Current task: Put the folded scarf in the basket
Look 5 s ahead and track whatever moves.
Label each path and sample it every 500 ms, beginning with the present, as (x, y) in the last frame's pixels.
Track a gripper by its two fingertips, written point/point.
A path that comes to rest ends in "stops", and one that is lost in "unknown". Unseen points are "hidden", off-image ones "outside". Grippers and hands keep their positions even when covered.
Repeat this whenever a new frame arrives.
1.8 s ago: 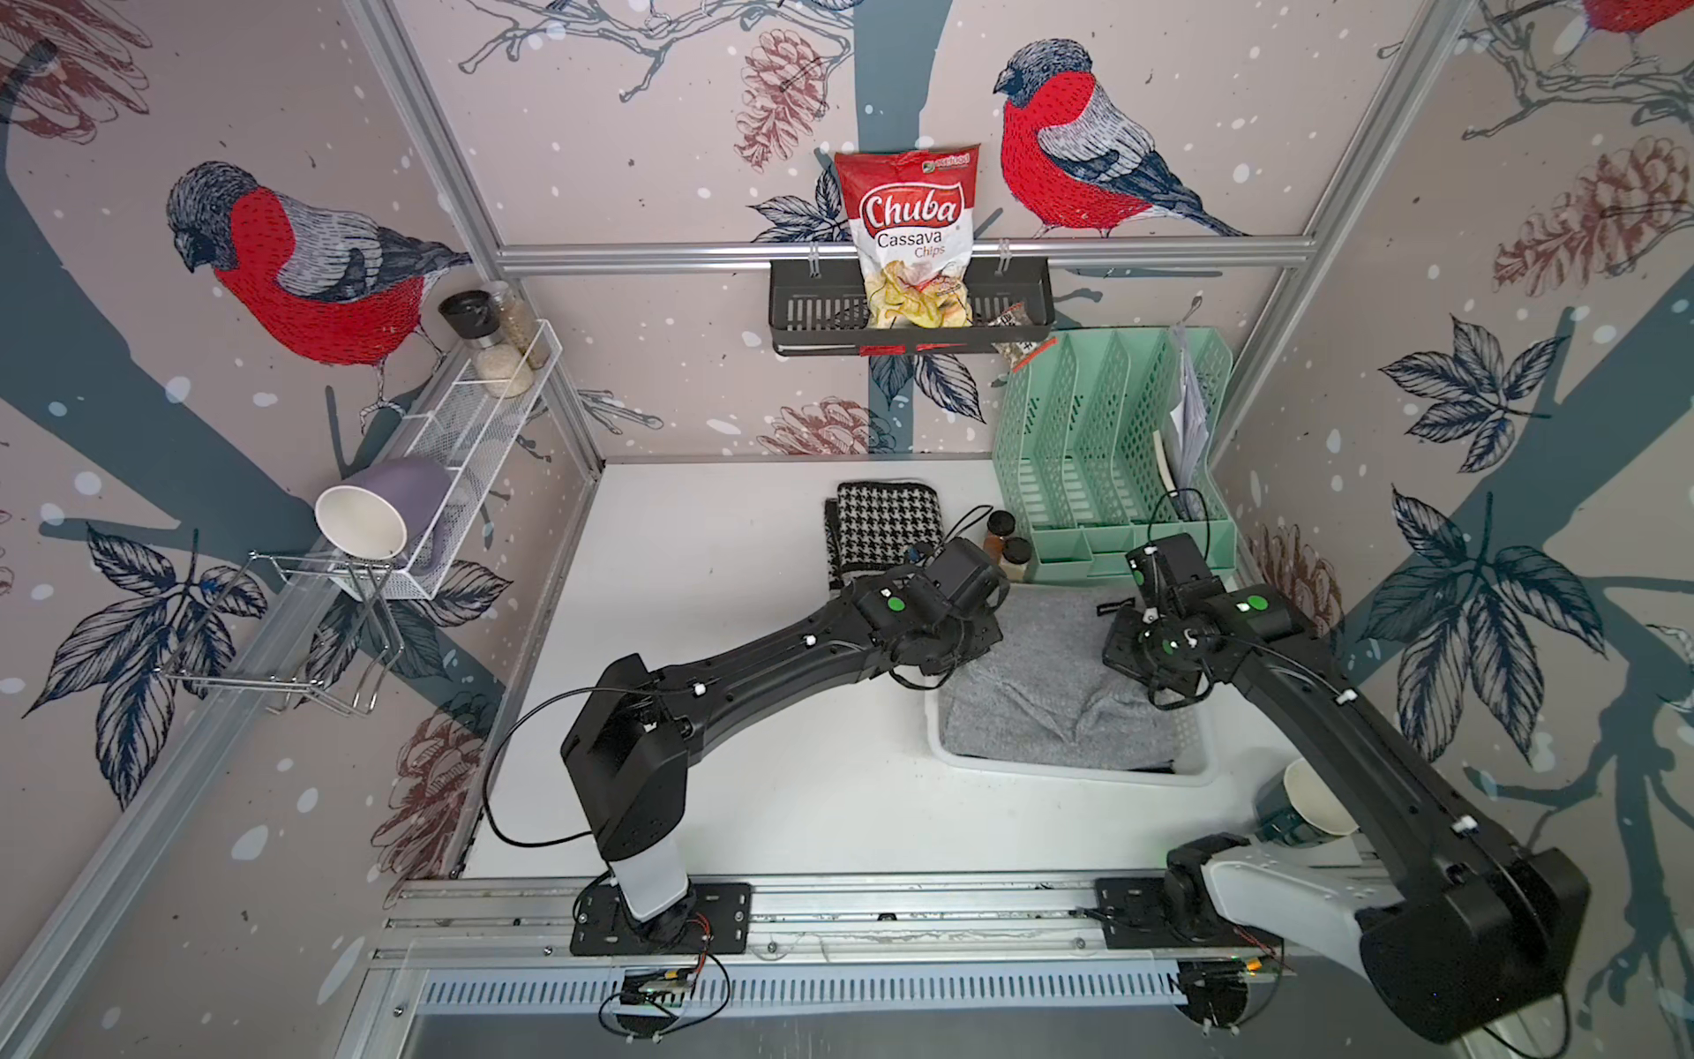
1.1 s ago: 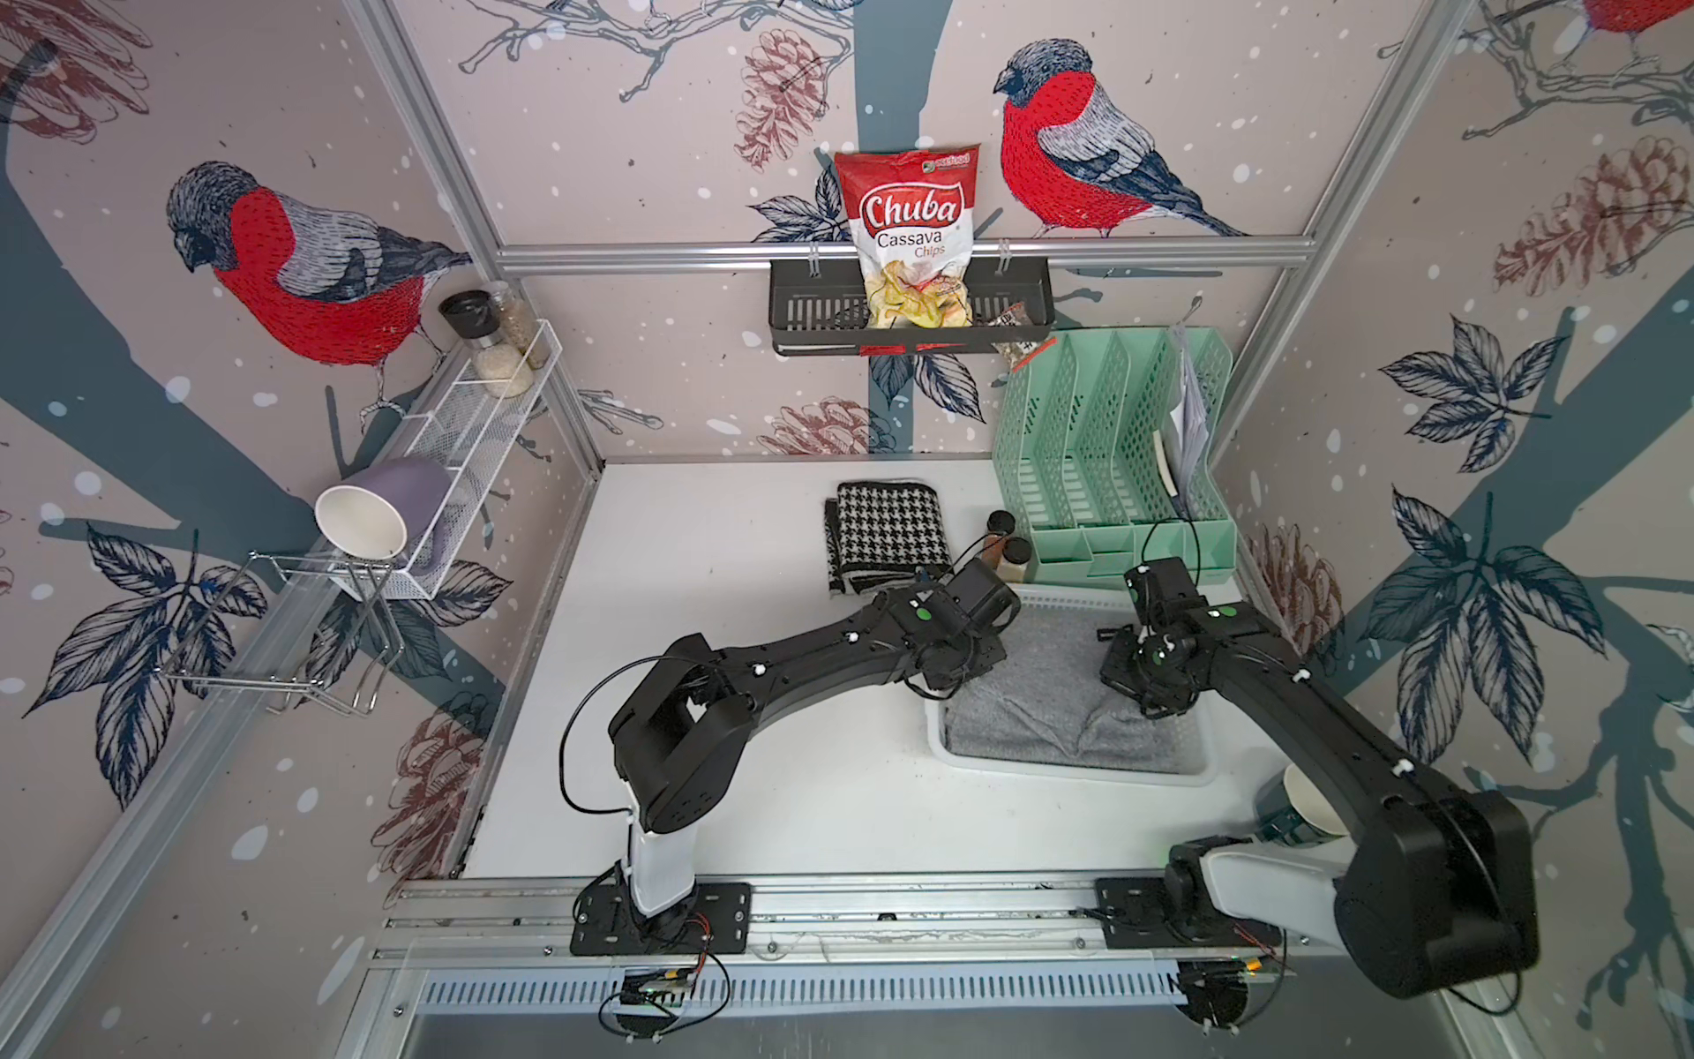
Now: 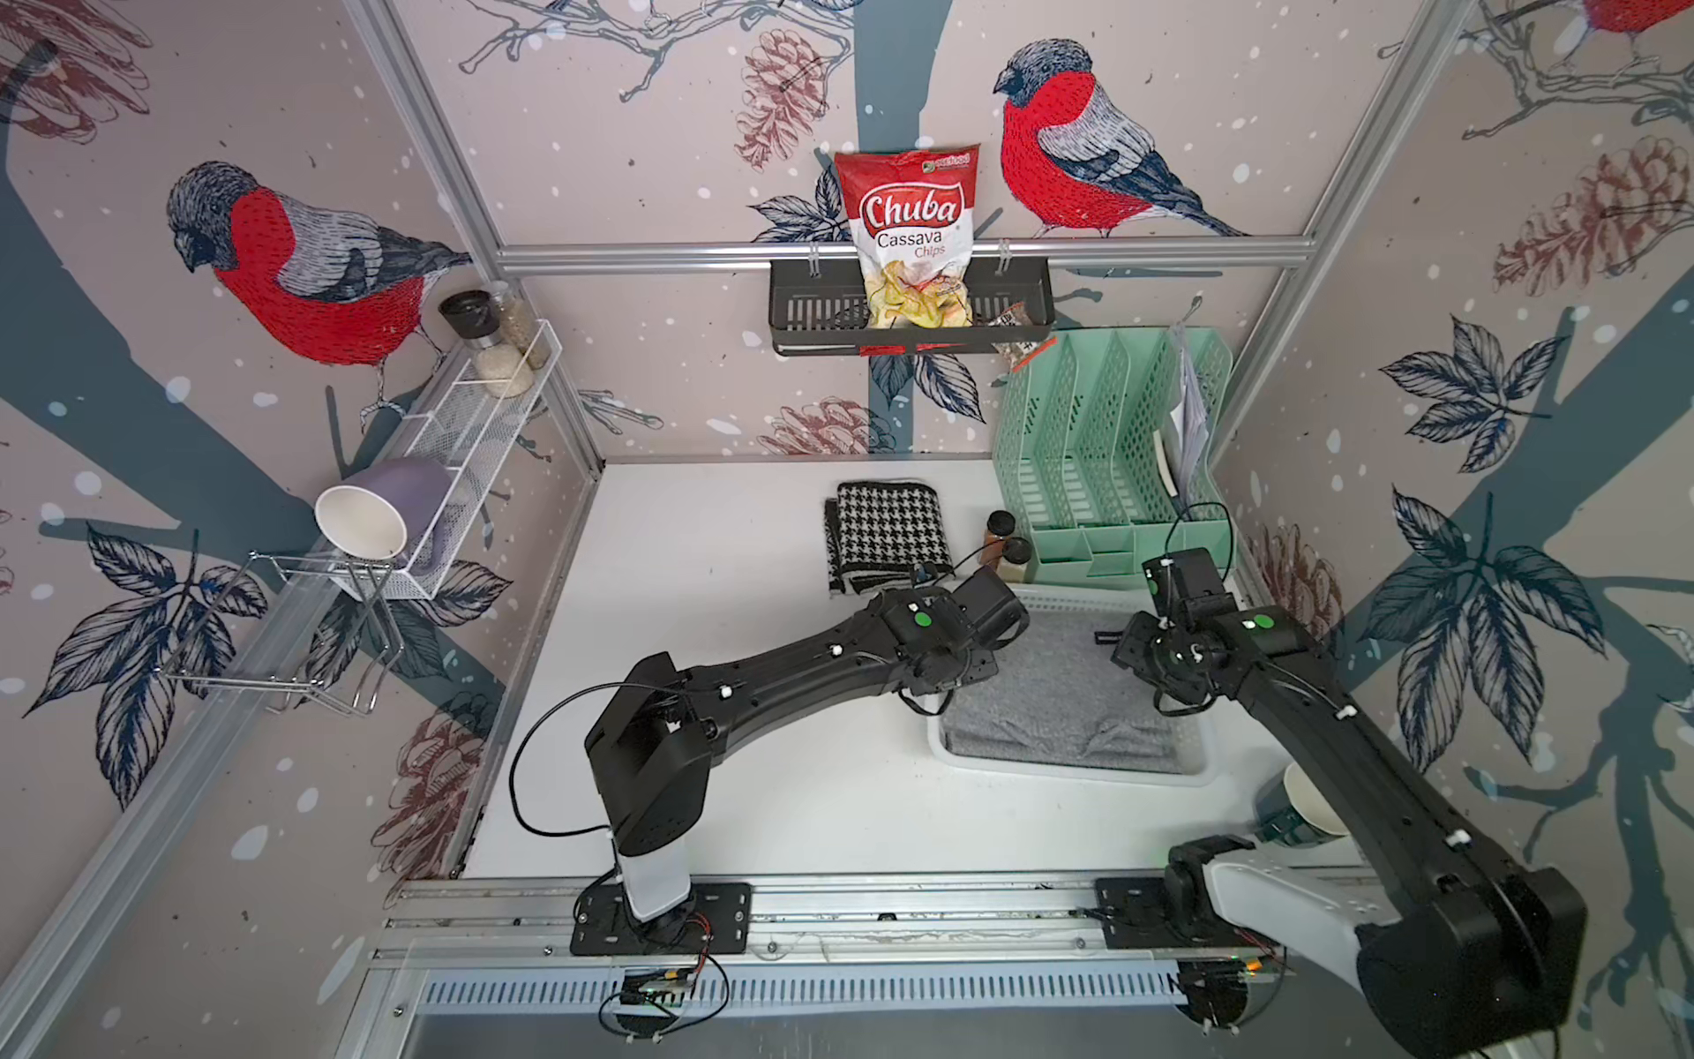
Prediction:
houndstooth folded scarf: (887, 535) (887, 535) (887, 535) (887, 535) (887, 535) (887, 535) (887, 535) (889, 535) (892, 535) (869, 541) (831, 561)
robot's left gripper: (949, 665)/(972, 659) (961, 675)/(972, 672) (955, 692)/(957, 692) (935, 655)/(967, 645) (833, 583)/(839, 578) (804, 539)/(814, 530) (820, 517)/(831, 508) (829, 515)/(837, 508) (837, 513)/(838, 512) (803, 538)/(804, 537) (759, 586)/(760, 585)
robot's right gripper: (1121, 652)/(1159, 673) (1118, 684)/(1144, 700) (1127, 691)/(1151, 708) (1130, 645)/(1162, 668) (1106, 607)/(1135, 625) (1062, 583)/(1090, 598) (1044, 576)/(1071, 590) (1038, 577)/(1066, 591) (1035, 584)/(1062, 597) (1032, 584)/(1059, 598) (1017, 592)/(1043, 604)

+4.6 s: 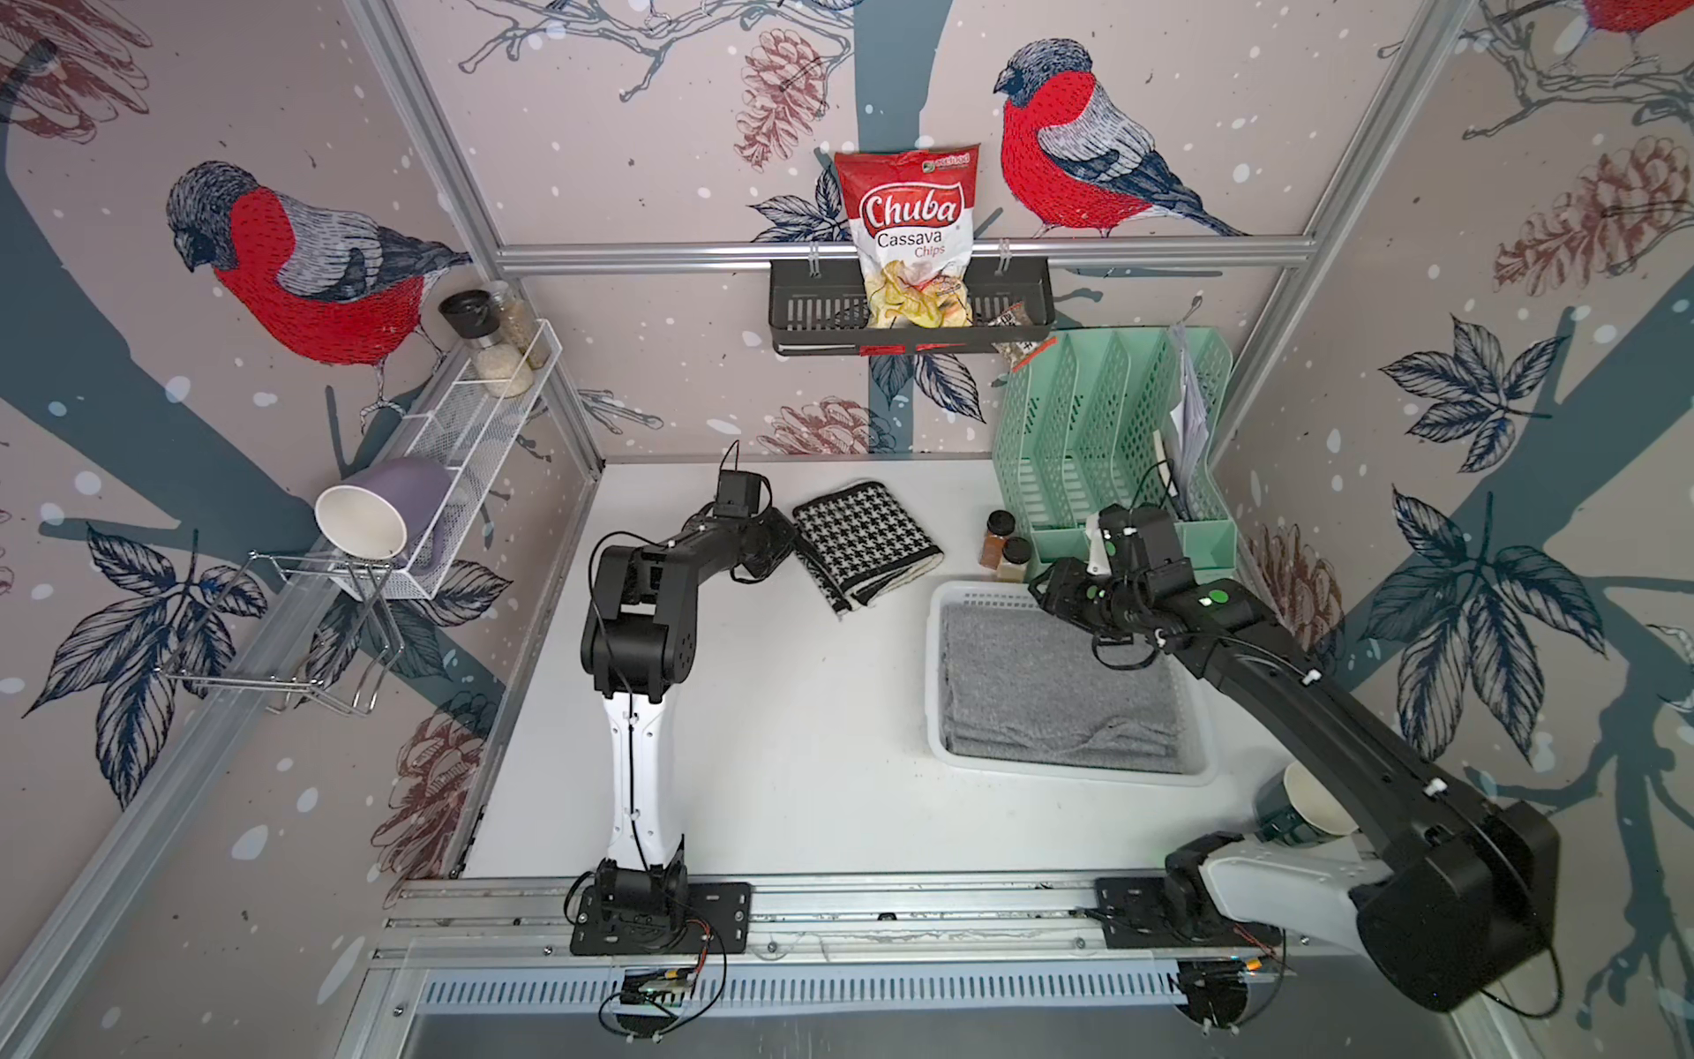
houndstooth folded scarf: (863, 543) (826, 567) (803, 595) (795, 630) (786, 665) (788, 665) (789, 665) (789, 665) (787, 665) (787, 660) (792, 645)
robot's left gripper: (793, 547)/(793, 546) (753, 595)/(754, 594) (733, 639)/(734, 638) (728, 708)/(728, 707) (740, 731)/(742, 726) (732, 723)/(756, 679) (686, 674)/(715, 644) (711, 693)/(739, 666) (731, 688)/(746, 670) (740, 684)/(742, 681) (744, 651)/(746, 648)
robot's right gripper: (1030, 586)/(1056, 599) (1016, 593)/(1043, 604) (988, 598)/(1020, 609) (915, 622)/(949, 626) (856, 638)/(892, 639) (826, 637)/(867, 638) (825, 643)/(865, 647) (822, 662)/(856, 666) (816, 665)/(838, 669) (825, 663)/(828, 664) (823, 641)/(828, 642)

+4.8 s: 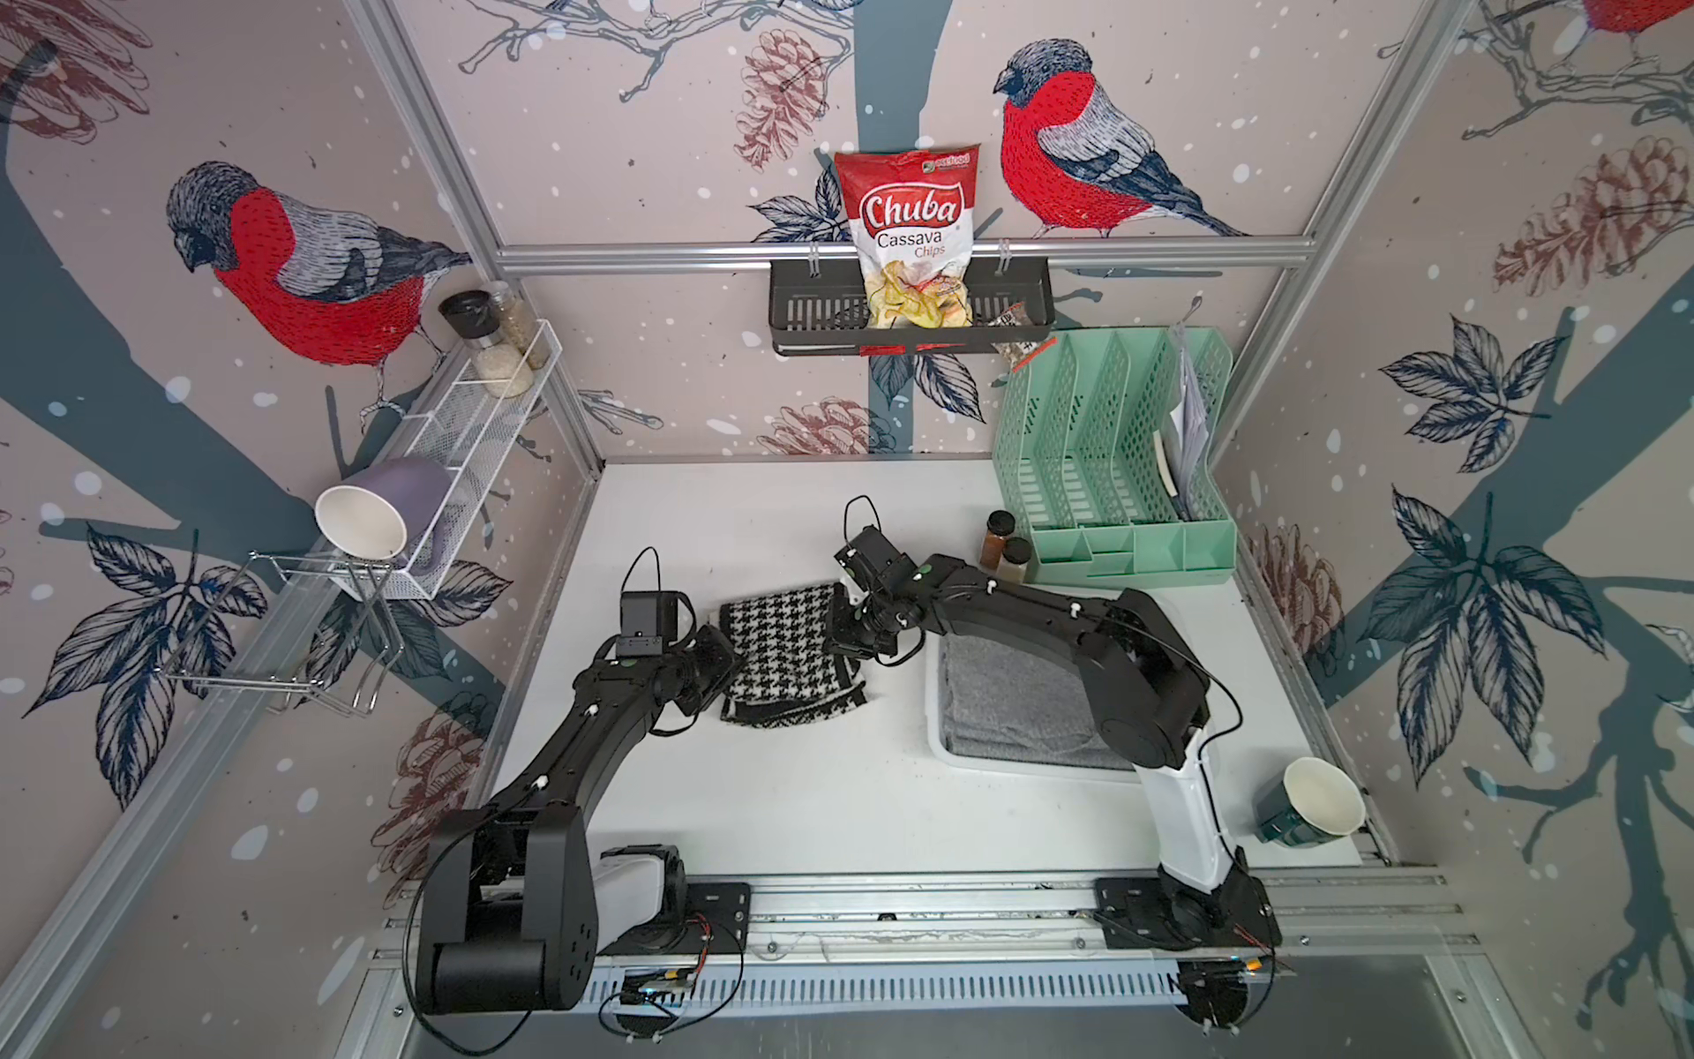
grey folded scarf: (1064, 686) (1064, 686) (1064, 686) (1064, 686) (1064, 686) (1064, 686) (1064, 686) (1064, 686) (1064, 686) (1044, 684) (1011, 681)
houndstooth folded scarf: (789, 654) (797, 633) (876, 629) (984, 643) (1072, 662) (1072, 675) (1070, 677) (1069, 678) (1067, 678) (1049, 676) (1018, 674)
white plastic basket: (1067, 680) (1067, 680) (1067, 680) (1067, 680) (1067, 680) (1067, 680) (1067, 680) (1067, 680) (1067, 680) (1048, 679) (1016, 676)
robot's left gripper: (742, 663)/(744, 660) (751, 637)/(753, 634) (818, 625)/(821, 621) (940, 638)/(943, 636) (1018, 659)/(1022, 657) (1020, 671)/(1024, 669) (1008, 683)/(1012, 680) (984, 692)/(1008, 682) (963, 666)/(997, 651) (913, 671)/(941, 660) (894, 672)/(915, 665)
robot's right gripper: (822, 649)/(827, 650) (832, 630)/(837, 631) (889, 622)/(895, 623) (1017, 641)/(1023, 643) (1108, 662)/(1113, 665) (1110, 682)/(1116, 685) (1104, 685)/(1124, 697) (1105, 660)/(1154, 692) (1118, 669)/(1160, 698) (1125, 638)/(1170, 671) (1138, 623)/(1190, 662)

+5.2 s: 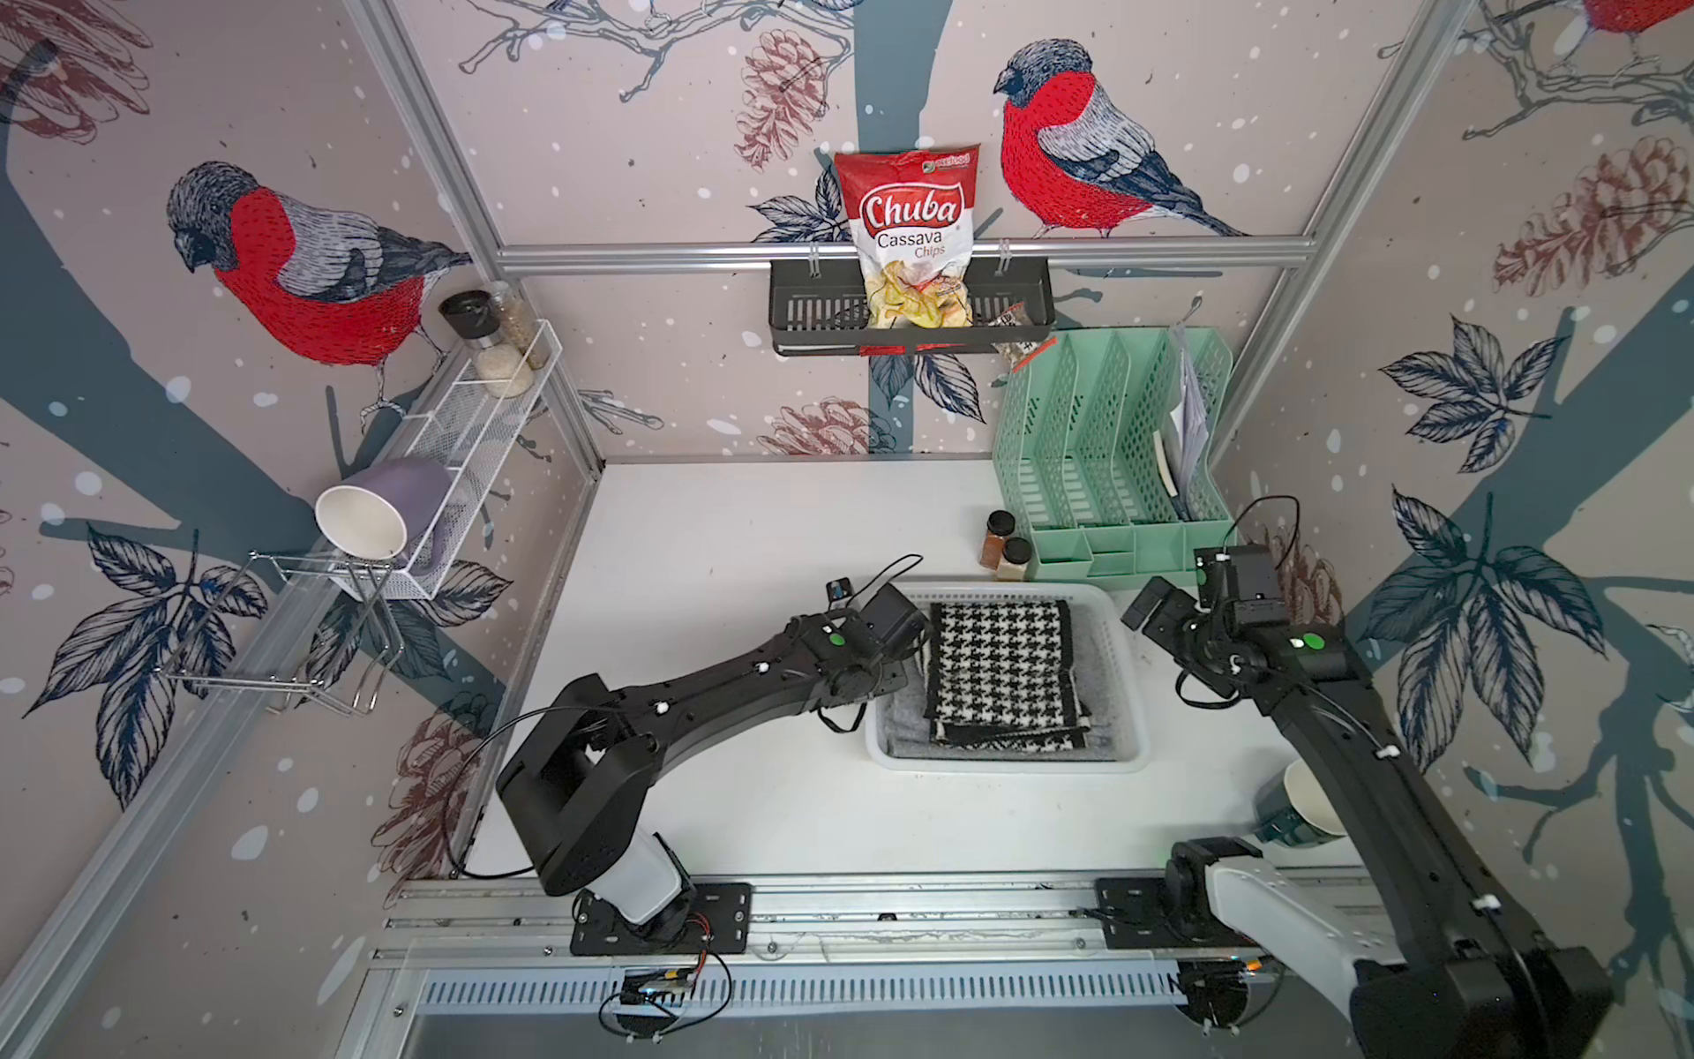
grey folded scarf: (998, 680) (934, 678) stops
houndstooth folded scarf: (1006, 672) (940, 667) stops
white plastic basket: (1003, 675) (940, 670) stops
robot's left gripper: (861, 674)/(880, 668) (778, 674)/(828, 658) (718, 605)/(788, 580) (626, 622)/(696, 590) (606, 644)/(667, 614) (632, 611)/(692, 592) stops
robot's right gripper: (1133, 606)/(1195, 653) (1128, 580)/(1187, 623) (1146, 525)/(1207, 569) (1146, 545)/(1212, 579) (1142, 561)/(1206, 594) (1130, 550)/(1197, 576) (1113, 587)/(1180, 605) (1162, 562)/(1232, 591) (1182, 556)/(1252, 588) (1148, 594)/(1216, 619) (1149, 584)/(1215, 609)

